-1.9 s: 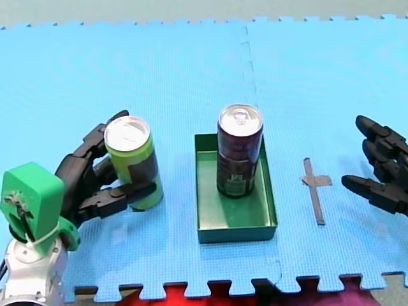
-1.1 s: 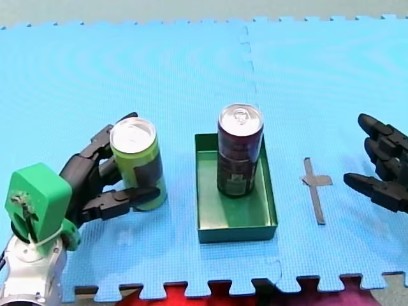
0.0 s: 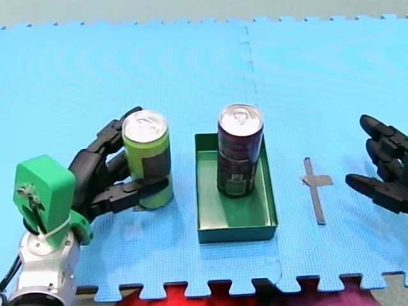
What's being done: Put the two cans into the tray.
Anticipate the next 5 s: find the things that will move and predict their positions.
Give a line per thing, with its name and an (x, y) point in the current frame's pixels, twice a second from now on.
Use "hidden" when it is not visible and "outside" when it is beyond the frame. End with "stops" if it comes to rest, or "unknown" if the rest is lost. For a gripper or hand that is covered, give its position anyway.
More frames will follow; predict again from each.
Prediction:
green can: (148, 159) (150, 163) (150, 166) (149, 166) (141, 147) (143, 143) (150, 146) (155, 148) (159, 145) (171, 145) (188, 149)
robot's left hand: (157, 152) (169, 167) (168, 169) (167, 169) (162, 149) (164, 146) (168, 146) (174, 155) (183, 153) (192, 153) (206, 156)
robot's right hand: (365, 155) (366, 154) (368, 152) (368, 152) (368, 152) (366, 154) (365, 154) (361, 155) (356, 158) stops

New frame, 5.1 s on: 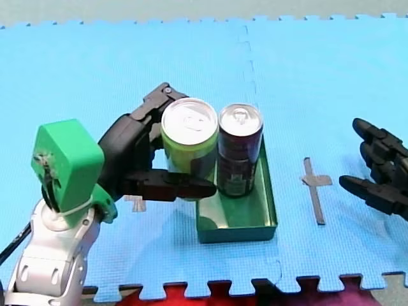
green can: (190, 149) (206, 152) (214, 153) (217, 154) (221, 166) (222, 170) (223, 171) (224, 171) (225, 174) (226, 177) (228, 178)
robot's left hand: (208, 156) (224, 159) (232, 159) (234, 160) (239, 174) (238, 178) (236, 178) (238, 179) (237, 183) (238, 184) (240, 183)

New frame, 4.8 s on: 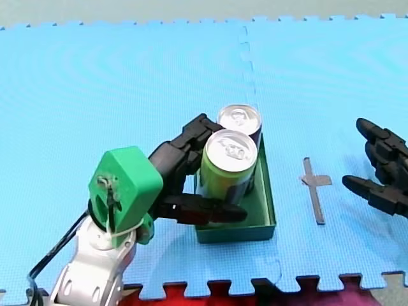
green can: (227, 177) (229, 179) (229, 181) (228, 182) (227, 183) (224, 184) (222, 185) (219, 185) (218, 185) (219, 185) (221, 186)
dark purple can: (238, 150) (238, 150) (238, 150) (238, 150) (238, 150) (238, 150) (238, 150) (238, 150) (238, 150) (240, 146) (244, 138)
robot's left hand: (239, 184) (241, 185) (242, 187) (240, 189) (241, 191) (238, 193) (237, 195) (234, 193) (232, 192) (232, 192) (222, 175)

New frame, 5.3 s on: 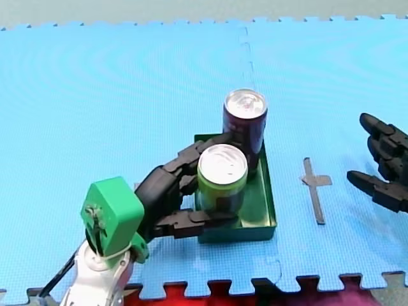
green can: (221, 186) (219, 186) (213, 186) (211, 188) (211, 188) (213, 186) (224, 180) stops
robot's left hand: (222, 174) (222, 173) (213, 172) (207, 171) (206, 170) (201, 169) (202, 172) (202, 174) (164, 175) (139, 177) (129, 158)
robot's right hand: (367, 151) (367, 151) (368, 151) (368, 150) (367, 149) (364, 150) (363, 149) (363, 149) (366, 152) (367, 152) (348, 151)

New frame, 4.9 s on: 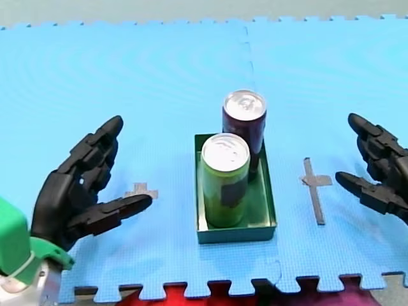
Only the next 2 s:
robot's left hand: (126, 159) (116, 160) (109, 164) (109, 165) (112, 162)
robot's right hand: (353, 152) (343, 155) (345, 156) (352, 148) (345, 149)

